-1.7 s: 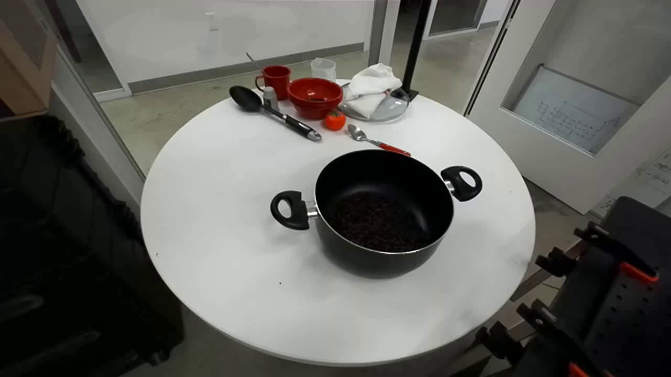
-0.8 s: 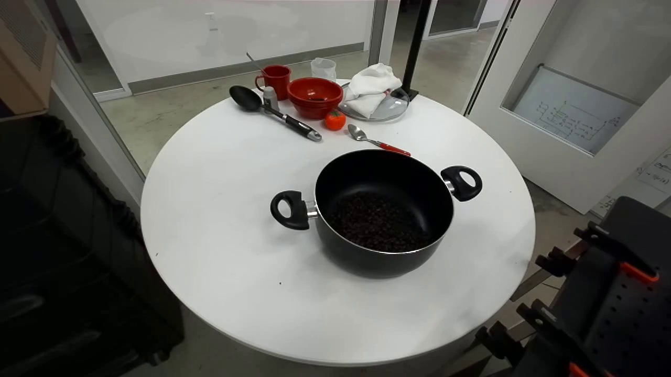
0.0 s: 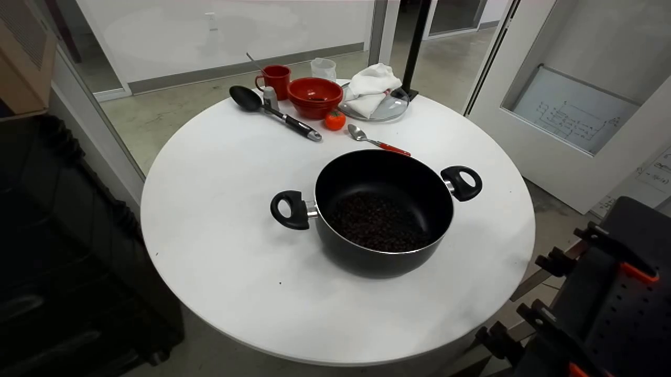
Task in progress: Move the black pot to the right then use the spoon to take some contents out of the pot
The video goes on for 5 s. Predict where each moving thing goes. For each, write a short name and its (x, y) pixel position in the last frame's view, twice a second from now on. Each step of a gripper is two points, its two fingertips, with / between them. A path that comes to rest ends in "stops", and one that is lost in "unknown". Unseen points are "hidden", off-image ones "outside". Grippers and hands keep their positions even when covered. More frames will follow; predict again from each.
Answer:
gripper: outside (360, 29)/(309, 25) (346, 49)/(297, 45) (330, 71)/(278, 59) (328, 54)/(278, 35) (374, 68)/(334, 48) (383, 85)/(344, 67) (369, 112)/(327, 94) (397, 142)/(353, 130) (437, 146)/(394, 142) (438, 146)/(396, 144)

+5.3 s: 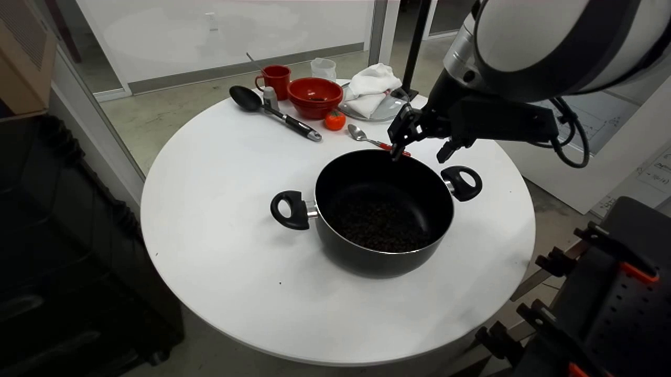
black pot: (382, 212) (382, 211) (386, 209) (399, 204) (407, 200) (412, 196) (414, 195) (414, 195) (414, 195) (426, 196) (448, 197)
gripper: (436, 159)/(394, 158) (424, 186)/(381, 187) (428, 180)/(390, 182) (436, 177)/(399, 179) (446, 158)/(409, 158) (465, 124)/(428, 124) (458, 111)/(421, 110) (471, 151)/(433, 154) (478, 179)/(440, 187) (473, 193)/(437, 204) (493, 196)/(461, 216)

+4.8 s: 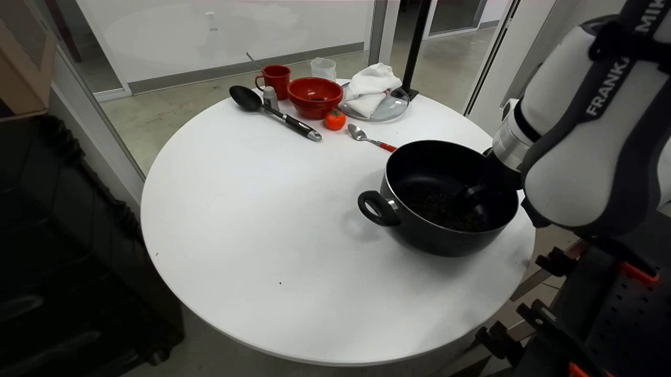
gripper: (491, 197)/(457, 215) (492, 192)/(461, 213) (489, 191)/(458, 210) (463, 155)/(426, 167) (429, 109)/(391, 118) (408, 77)/(370, 87) (426, 97)/(393, 114) (457, 106)/(429, 130) (438, 70)/(415, 95) (431, 90)/(408, 114) (419, 104)/(398, 126)

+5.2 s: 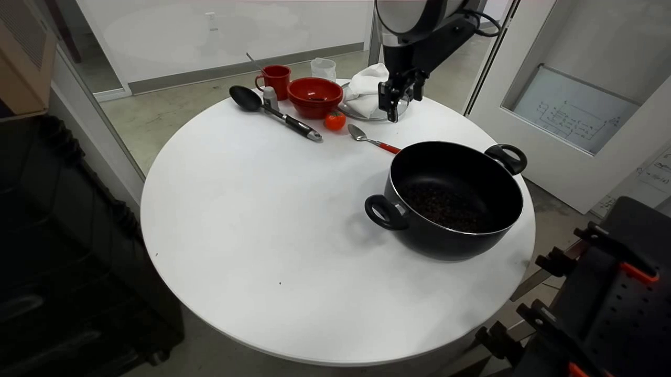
gripper: (417, 100)/(395, 121) (418, 110)/(398, 130) (412, 123)/(397, 143) (416, 118)/(400, 134) (417, 128)/(403, 146) (407, 140)/(393, 158) (409, 136)/(393, 153) (412, 141)/(398, 155) (410, 149)/(400, 159) (406, 150)/(402, 153) (406, 148)/(402, 152)

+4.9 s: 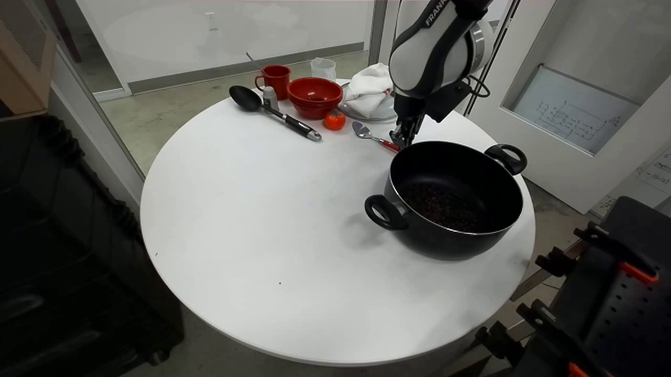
metal spoon with red handle: (381, 140) (368, 115) (345, 93) (329, 77) (358, 78) (376, 86) (406, 106) (447, 131) (487, 156) (489, 147) (493, 172)
gripper: (407, 151)/(404, 155) (394, 129)/(389, 132) (371, 106)/(365, 109) (351, 92)/(345, 97) (408, 83)/(404, 89) (411, 86)/(407, 92) (453, 122)/(451, 128) (486, 141)/(486, 148) (530, 144)/(534, 151) (520, 127)/(525, 135) (523, 153)/(528, 161)

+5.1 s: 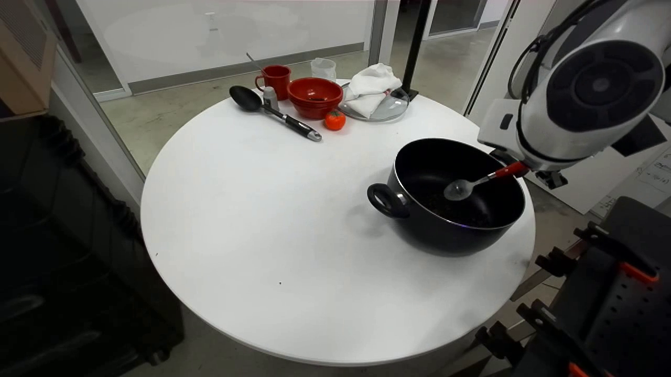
metal spoon with red handle: (494, 176) (496, 196) (495, 202) (484, 188) (457, 165) (469, 163) (480, 161) (491, 160) (491, 169) (491, 178) (478, 192)
gripper: (524, 156)/(529, 164) (532, 180)/(537, 189) (532, 182)/(537, 191) (518, 170)/(521, 178) (490, 149)/(492, 156) (501, 133)/(503, 141) (507, 131)/(511, 138) (518, 136)/(522, 143) (519, 139)/(524, 145) (517, 158)/(523, 165) (505, 173)/(510, 180)

